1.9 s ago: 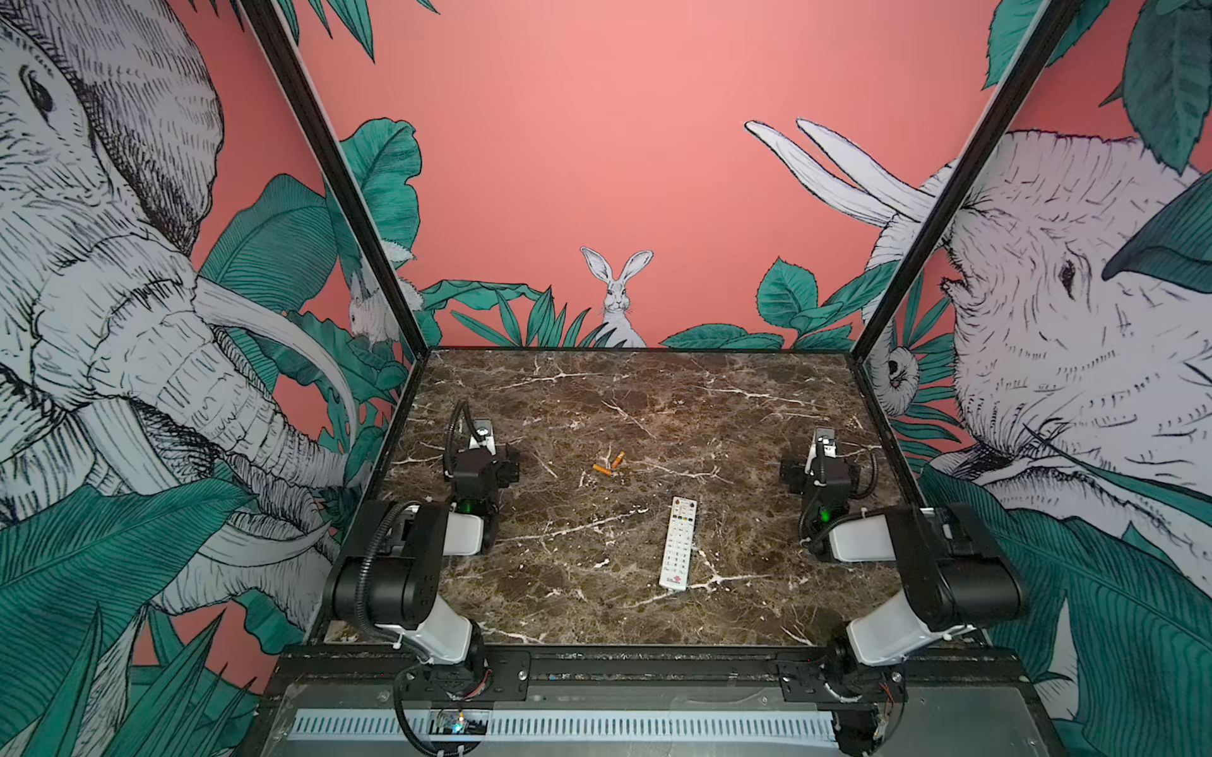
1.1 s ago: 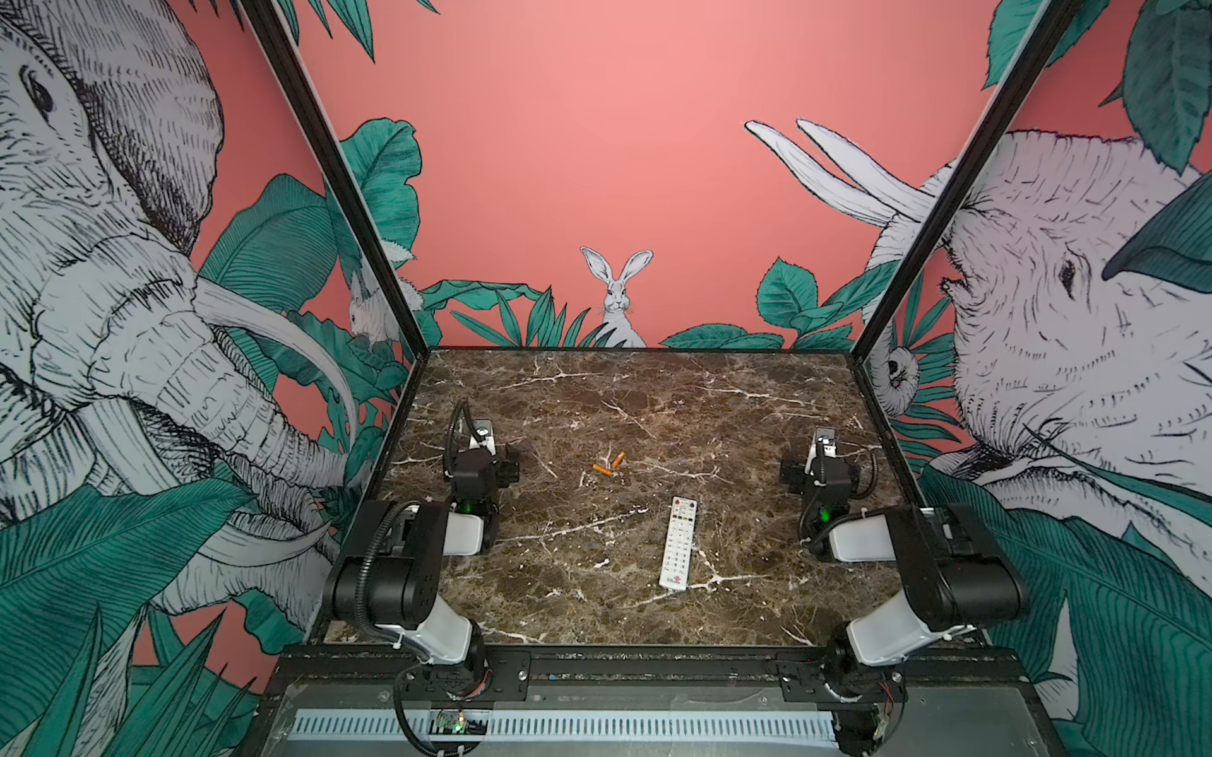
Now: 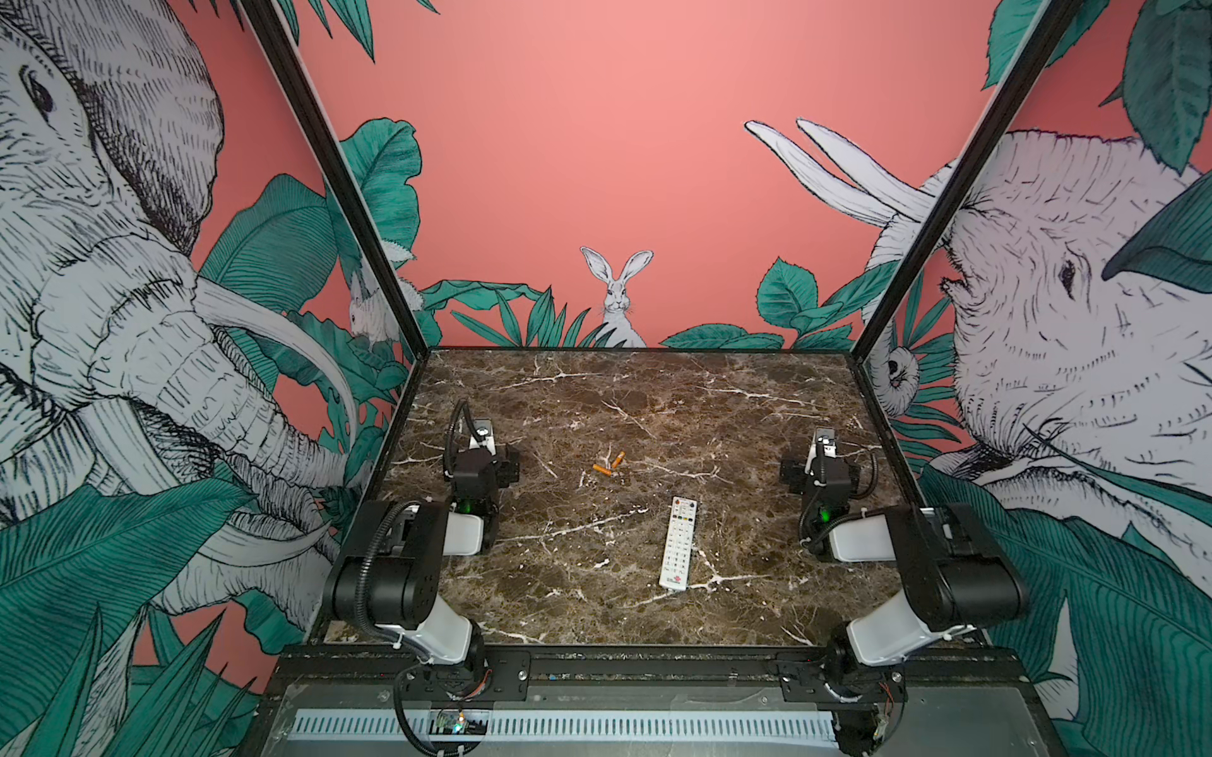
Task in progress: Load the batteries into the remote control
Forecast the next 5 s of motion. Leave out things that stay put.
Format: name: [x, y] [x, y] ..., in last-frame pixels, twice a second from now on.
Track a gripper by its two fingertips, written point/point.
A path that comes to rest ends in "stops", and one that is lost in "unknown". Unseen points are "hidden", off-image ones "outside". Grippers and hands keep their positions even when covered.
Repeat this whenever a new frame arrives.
left gripper: [496, 466]/[519, 466] [496, 466]/[519, 466] [496, 466]/[519, 466] [492, 461]/[514, 461] [525, 467]/[550, 471] [567, 477]/[597, 484] [620, 491]/[651, 500] [675, 511]/[706, 518] [678, 517]/[714, 525] [675, 521]/[712, 528] [672, 522]/[705, 530]
right gripper: [782, 475]/[805, 475] [782, 475]/[805, 475] [784, 474]/[806, 474] [785, 472]/[808, 470] [776, 481]/[795, 472] [765, 493]/[777, 476] [759, 503]/[767, 481] [763, 511]/[767, 488] stops

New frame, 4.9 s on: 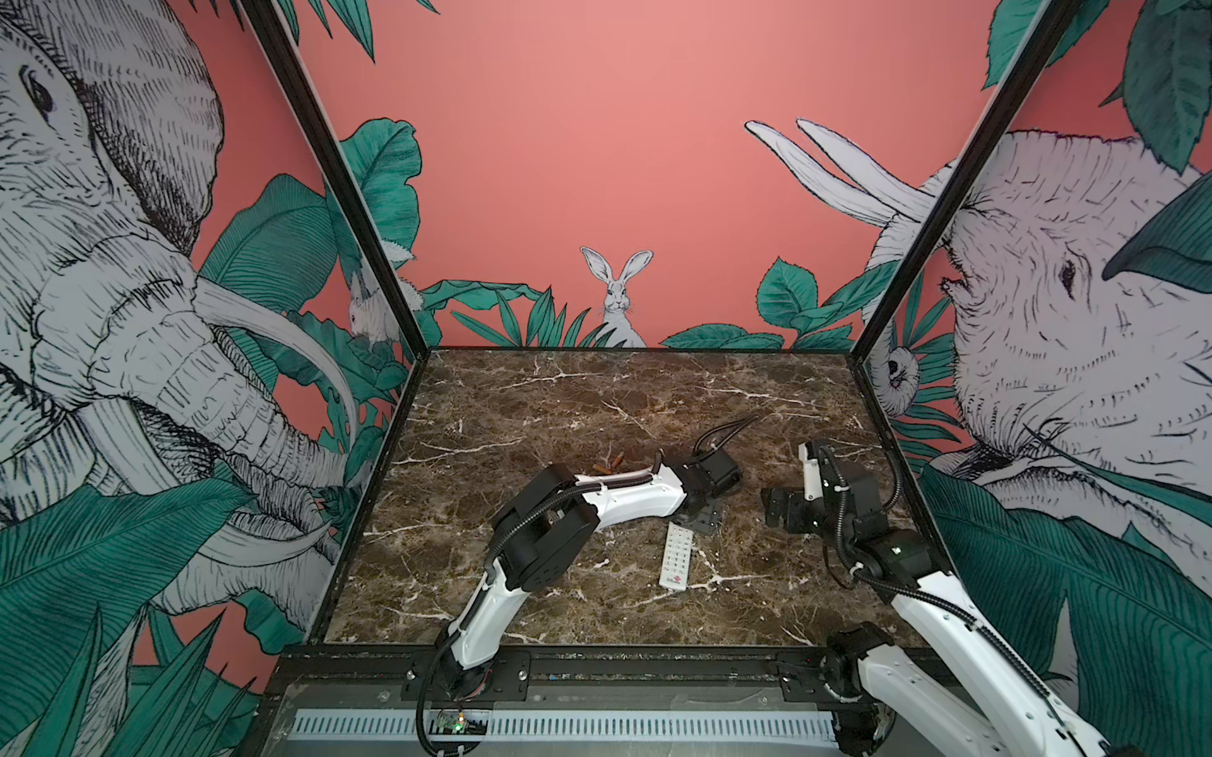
white remote control: [678, 543] [677, 542] [676, 541] [656, 528] [638, 486] [636, 462] [649, 458] [657, 459] stops
left gripper: [672, 522]/[706, 530] [671, 522]/[701, 529] [671, 522]/[696, 528] [649, 507]/[674, 513] [644, 455]/[655, 462] [651, 425]/[654, 432] [664, 420]/[668, 428] stops
right gripper: [765, 519]/[765, 492] [766, 519]/[766, 493] [767, 520]/[767, 494] [765, 519]/[761, 491] [731, 488]/[753, 467] [699, 481]/[725, 453] [679, 499]/[691, 455] [662, 512]/[672, 461] [649, 514]/[662, 467] [644, 511]/[657, 473] [643, 508]/[653, 483]

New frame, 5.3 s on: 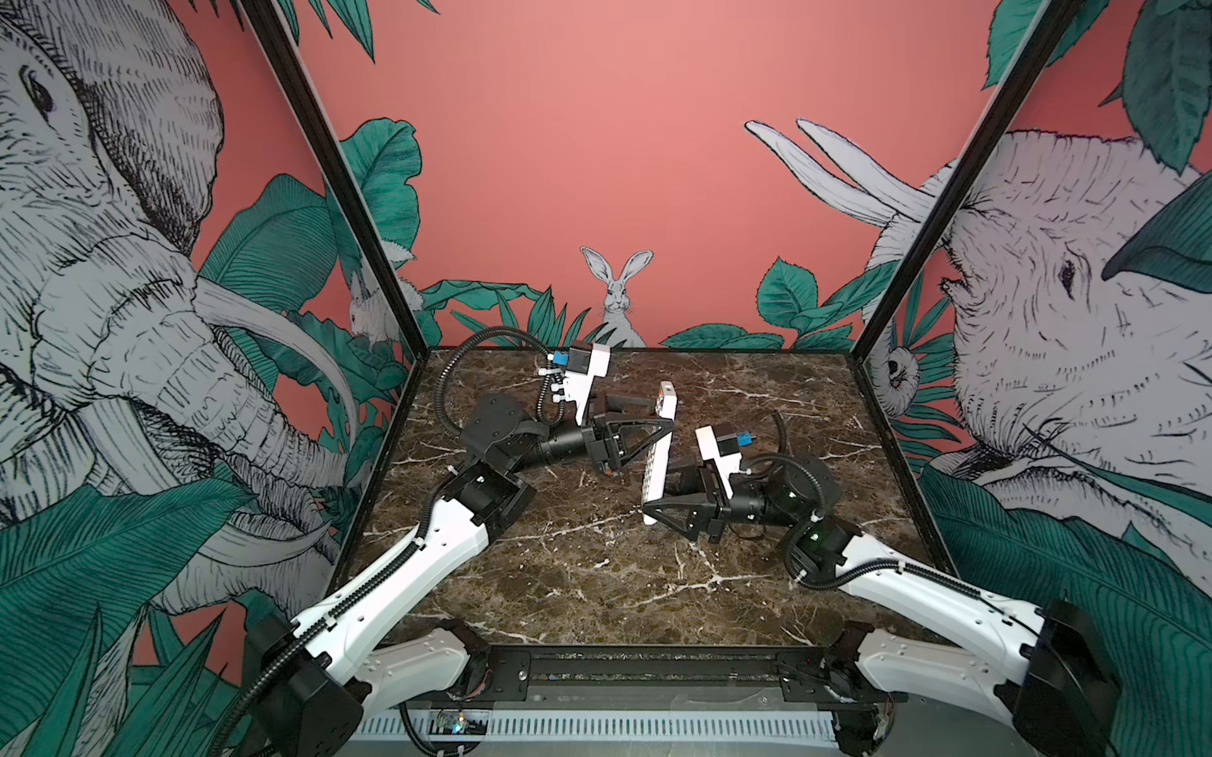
white remote control: [659, 452] [659, 454] [665, 443] [671, 438] [676, 433] [675, 434] [671, 436] [668, 439] stops
left gripper: [670, 418]/[674, 426] [672, 420]/[676, 428] [646, 403]/[667, 428] [650, 405]/[672, 426] [658, 407]/[678, 422] [675, 407]/[687, 415] stops
right gripper: [642, 505]/[650, 492] [640, 503]/[646, 498] [642, 488]/[650, 483] [651, 478]/[658, 478] [659, 469]/[665, 475] [658, 470]/[664, 475] [655, 472]/[660, 477] [653, 473]/[658, 479] stops

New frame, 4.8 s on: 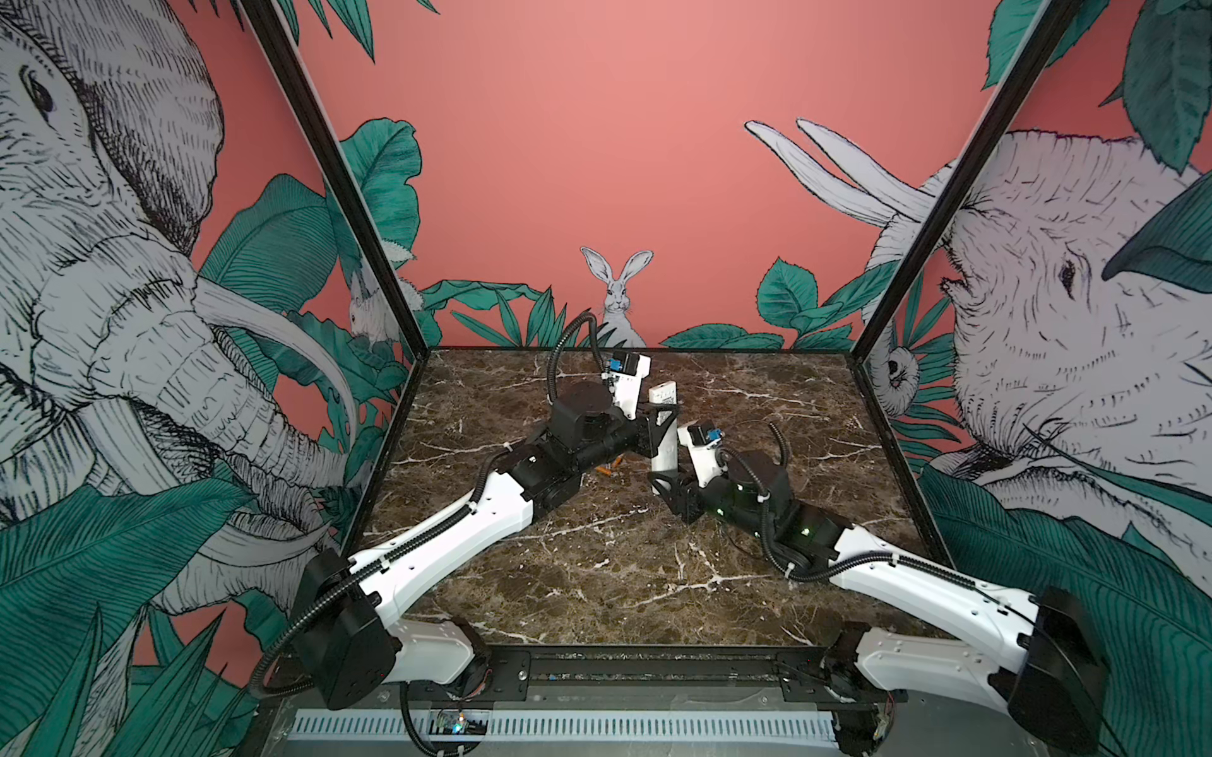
white remote control: [663, 439] [663, 447] [653, 459] [652, 469] [652, 469] [650, 466] [648, 469] [647, 477] stops
white battery cover: [663, 473] [663, 481] [651, 493] [649, 503] [650, 503] [649, 502] [645, 505] [643, 513] stops
left gripper: [674, 407]/[680, 409] [674, 414]/[678, 414] [666, 430]/[669, 427] [665, 440]/[669, 437] [665, 440]/[669, 437] [664, 438]/[668, 434] [662, 442]/[666, 438] [661, 450]/[665, 446] stops
right gripper: [648, 475]/[655, 481] [648, 490]/[667, 483] [659, 523]/[679, 484] [651, 534]/[667, 479] [642, 531]/[655, 476] [638, 529]/[650, 476] [639, 528]/[648, 480] [640, 526]/[647, 492] [640, 524]/[646, 505] [640, 524]/[644, 515] [641, 524]/[645, 516]

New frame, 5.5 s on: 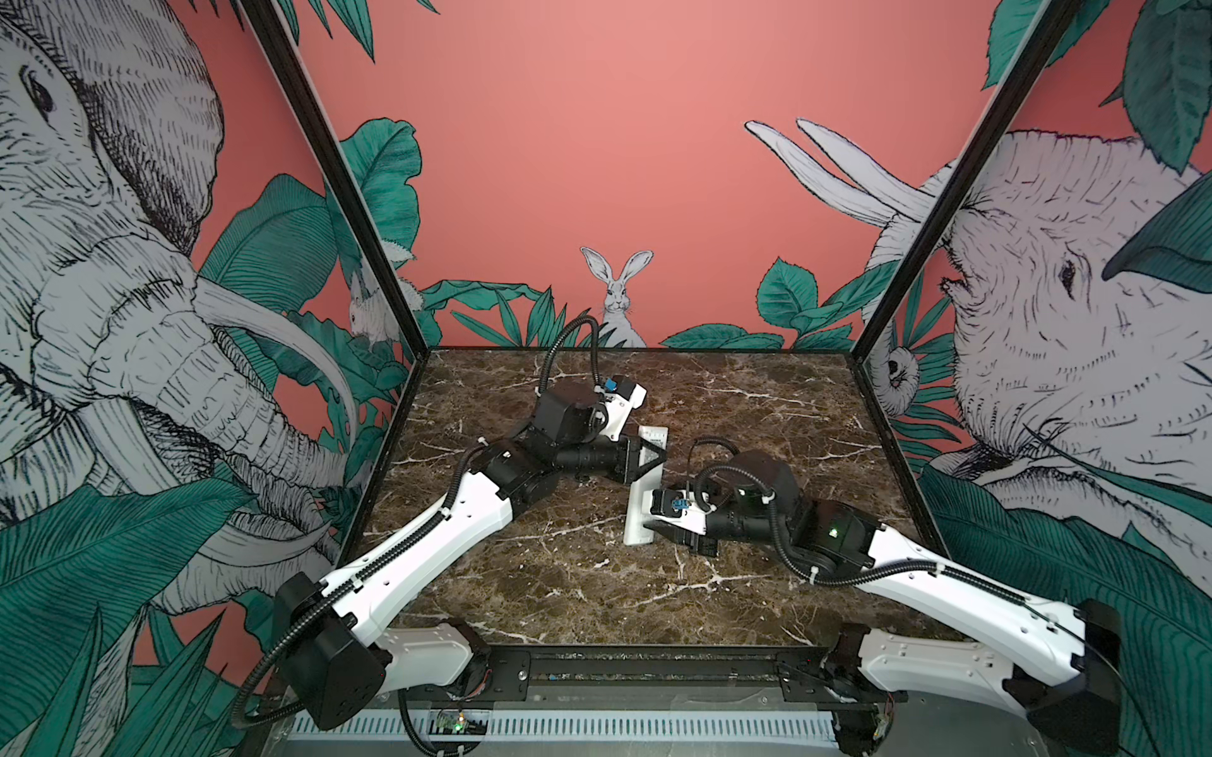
left gripper: [661, 458]/[667, 454] [661, 458]/[667, 454] [661, 458]/[667, 454] [661, 458]/[667, 454] [661, 457]/[666, 453] [661, 453]/[666, 448] [661, 449]/[665, 443] [650, 445]/[655, 441] [643, 440]/[649, 436] stops
right gripper: [642, 524]/[646, 517] [642, 524]/[646, 517] [642, 524]/[646, 517] [642, 524]/[646, 516] [642, 525]/[646, 512] [640, 531]/[648, 498] [638, 537]/[650, 484] [652, 512]/[673, 513] [643, 500]/[661, 514] [640, 489]/[653, 507] [632, 488]/[645, 505]

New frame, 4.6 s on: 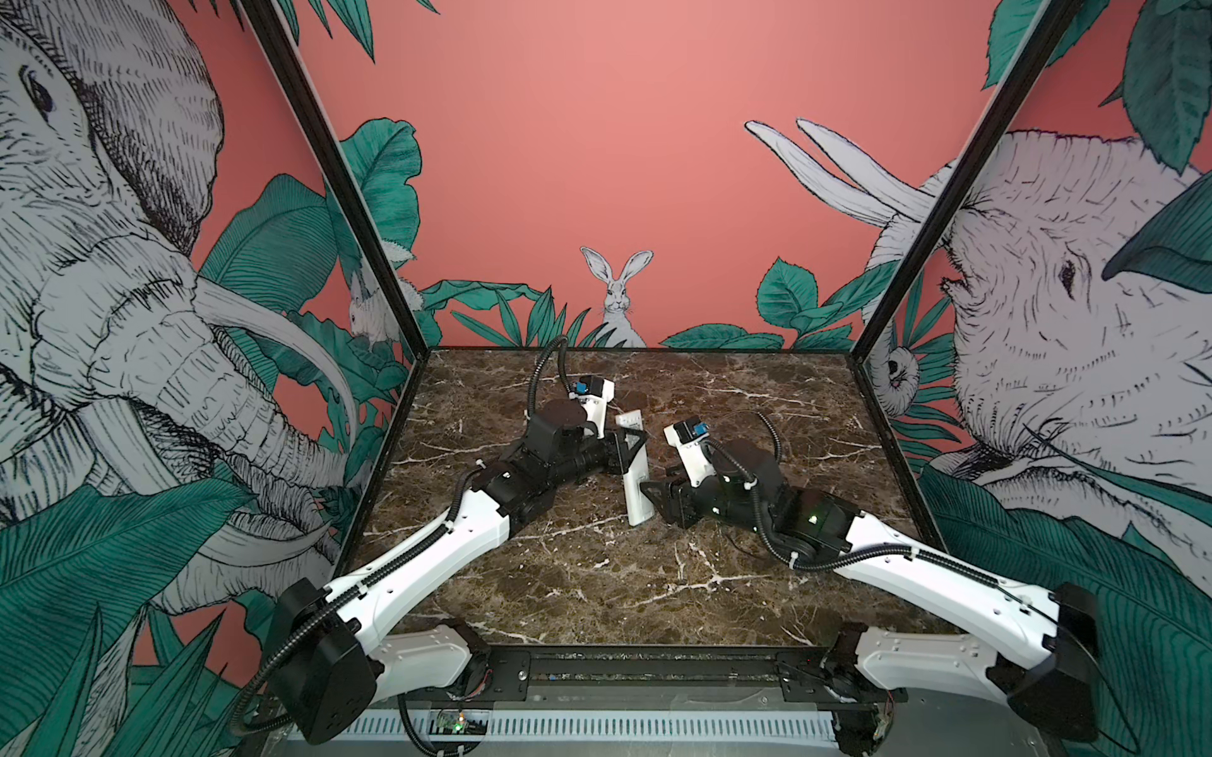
white remote control: [634, 467] [634, 467] [634, 467] [633, 467] [631, 467] [631, 467] [631, 467] [632, 466] [631, 469] [610, 477] [589, 483]
white battery cover: [640, 502] [638, 502] [638, 502] [636, 502] [636, 502] [636, 502] [637, 501] [638, 500] [636, 502] [664, 496] [689, 505]
left gripper: [642, 439]/[648, 435] [642, 439]/[648, 435] [640, 439]/[646, 435] [638, 439]/[644, 435] [638, 439]/[644, 435] [637, 439]/[643, 435] [636, 438]/[642, 435] [636, 438]/[642, 434] [634, 443]/[640, 439] [612, 448]/[618, 444] [591, 454]/[597, 450]
right gripper: [640, 486]/[651, 505] [631, 488]/[644, 505] [629, 486]/[642, 503] [629, 486]/[640, 502] [633, 484]/[640, 498] [633, 484]/[640, 497] [634, 484]/[641, 495] [636, 483]/[642, 494] [634, 484]/[642, 496] [654, 488]/[661, 497] [680, 496]/[686, 503]

